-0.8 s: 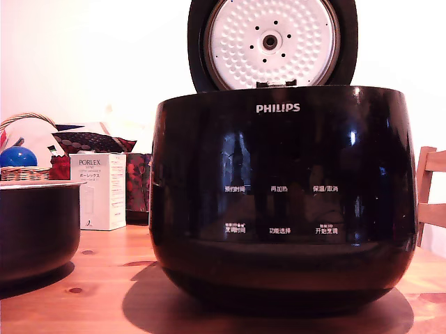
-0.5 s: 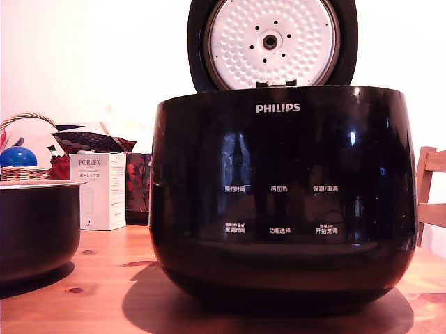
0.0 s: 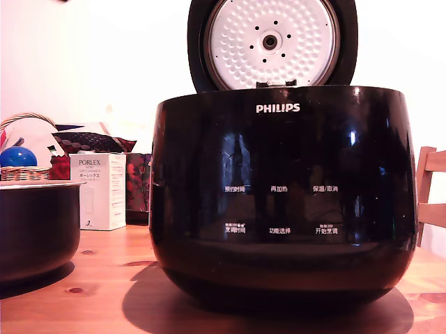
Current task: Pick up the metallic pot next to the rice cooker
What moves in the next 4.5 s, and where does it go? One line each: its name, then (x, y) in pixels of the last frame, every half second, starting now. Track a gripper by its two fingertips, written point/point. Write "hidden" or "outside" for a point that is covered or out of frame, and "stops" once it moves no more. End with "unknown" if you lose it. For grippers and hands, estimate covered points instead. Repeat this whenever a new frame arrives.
dark metallic pot: (29, 230) (29, 230) (29, 230) (29, 230) (29, 230) (26, 230) (24, 213) (29, 170) (33, 127) (36, 101)
black robot gripper: outside outside outside outside outside (0, 213)/(2, 202) (2, 193)/(4, 185) (7, 147)/(10, 140) (12, 101)/(16, 95) (15, 74)/(19, 68)

